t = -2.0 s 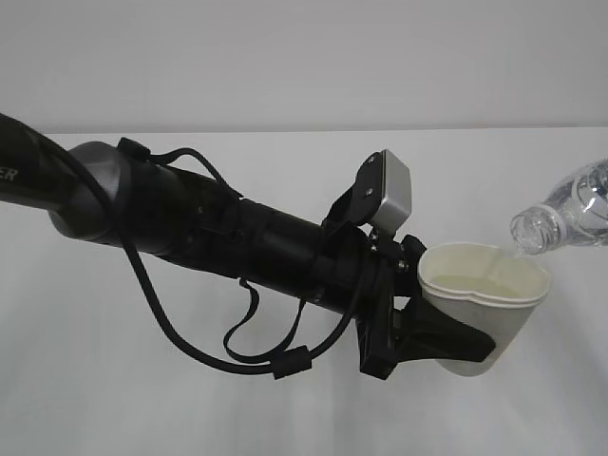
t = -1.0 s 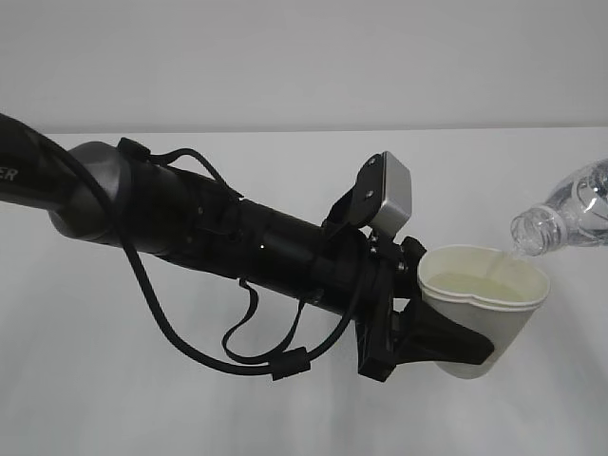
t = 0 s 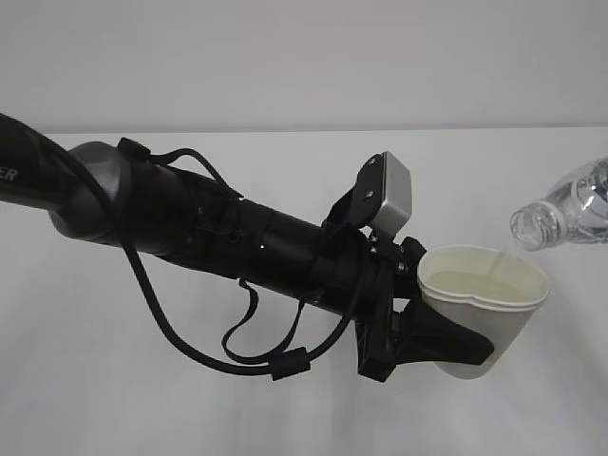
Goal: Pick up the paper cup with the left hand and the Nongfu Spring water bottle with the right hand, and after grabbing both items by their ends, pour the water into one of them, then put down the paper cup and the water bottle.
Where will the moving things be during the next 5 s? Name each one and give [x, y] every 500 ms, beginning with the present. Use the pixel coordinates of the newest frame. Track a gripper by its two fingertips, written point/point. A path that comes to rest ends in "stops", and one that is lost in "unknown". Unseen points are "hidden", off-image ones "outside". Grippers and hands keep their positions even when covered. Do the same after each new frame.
clear water bottle with green label: [578, 206] [576, 198] [578, 187] [580, 176] [581, 167] [581, 167] [580, 166] [580, 167] [578, 170] [566, 173] [552, 176]
robot's left gripper: [480, 308]/[490, 348] [480, 308]/[490, 348] [476, 307]/[487, 347] [476, 308]/[486, 348] [475, 309]/[486, 349] [475, 310]/[485, 351] [475, 311]/[485, 352] [475, 311]/[485, 352] [475, 311]/[485, 352] [471, 310]/[481, 350] [467, 308]/[478, 348]
robot's right gripper: outside outside outside [605, 200]/outside [602, 199]/outside [593, 210]/outside [592, 210]/outside [587, 219]/outside [583, 220]/[606, 177] [561, 223]/[587, 183] [524, 237]/[548, 200]

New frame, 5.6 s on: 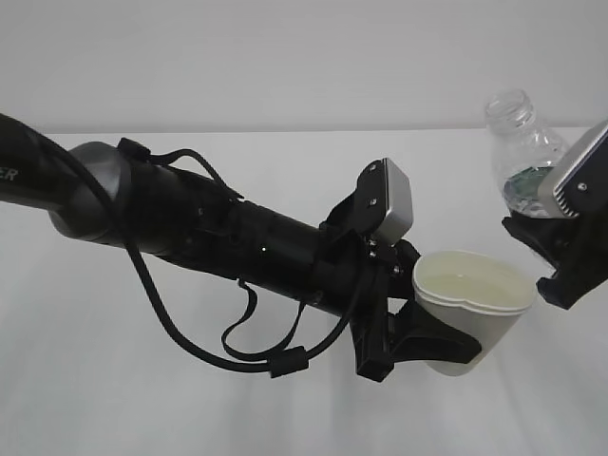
white paper cup: [470, 308] [468, 306] [468, 302] [468, 296] [468, 290] [469, 288] stops
clear water bottle with green label: [536, 180] [554, 175] [566, 180] [573, 191] [576, 202] [554, 208] [533, 213] [520, 211] [523, 199] stops
robot's left gripper: [467, 308]/[477, 347] [465, 307]/[476, 346] [462, 303]/[474, 341] [461, 299]/[474, 336] [463, 290]/[476, 327] [464, 284]/[477, 322] stops
robot's right gripper: [515, 219]/[544, 187] [521, 197]/[556, 174] [545, 199]/[587, 188] [549, 200]/[590, 195] [532, 229]/[571, 224] [506, 239]/[541, 233] [488, 237]/[521, 231] [481, 231]/[513, 226] [486, 219]/[518, 216] [486, 219]/[518, 216] [487, 225]/[519, 221]

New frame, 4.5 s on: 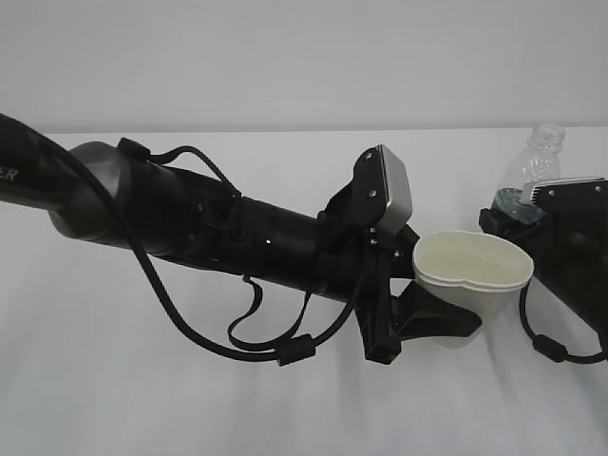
white paper cup: [470, 283] [470, 283] [470, 284] [470, 284] [471, 284] [471, 284] [472, 283] [472, 283] [472, 283] [444, 260] [407, 230]
clear water bottle with green label: [523, 199] [523, 203] [523, 209] [522, 212] [522, 213] [520, 215] [522, 221] [536, 235] [531, 238] stops
robot's left gripper: [464, 283]/[477, 321] [464, 283]/[477, 321] [464, 283]/[477, 321] [465, 283]/[477, 321] [465, 284]/[478, 321] [465, 284]/[478, 321] [467, 283]/[479, 321] [467, 283]/[480, 321] [467, 283]/[480, 320] [439, 257]/[452, 291] [403, 226]/[416, 254]
robot's right gripper: [486, 219]/[518, 216] [487, 224]/[519, 220] [486, 230]/[518, 226] [486, 232]/[518, 228] [485, 234]/[517, 230] [482, 235]/[519, 231] [482, 241]/[525, 237] [490, 264]/[534, 260] [485, 283]/[533, 276] [511, 284]/[563, 277] [531, 307]/[586, 301]

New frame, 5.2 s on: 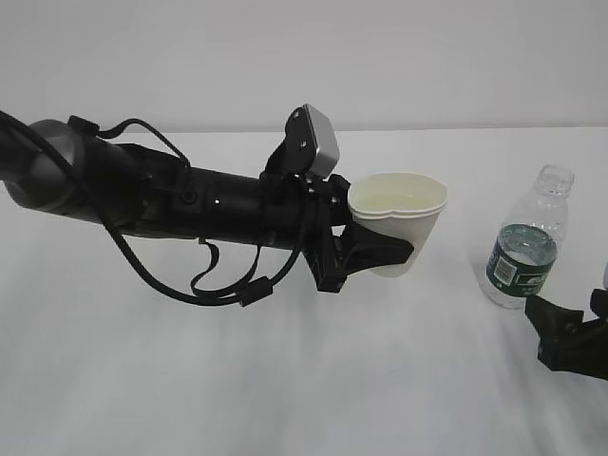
white paper cup: [396, 220] [343, 198] [313, 186] [294, 182] [266, 184] [238, 191] [212, 200] [184, 202] [169, 206] [164, 213] [160, 220]
robot's left gripper: [397, 221]/[410, 249] [345, 194]/[358, 217] [312, 185]/[326, 205] [301, 186]/[313, 205] [273, 183]/[286, 201] [245, 194]/[260, 211] [221, 201]/[239, 215] [183, 205]/[203, 216] [169, 203]/[191, 214] [162, 224]/[184, 233] [159, 223]/[182, 232]
robot's right gripper: [531, 306]/[586, 301] [521, 301]/[576, 294] [521, 301]/[575, 294] [521, 301]/[575, 294] [521, 301]/[575, 294] [521, 301]/[575, 294] [521, 301]/[575, 294] [518, 313]/[571, 306] stops

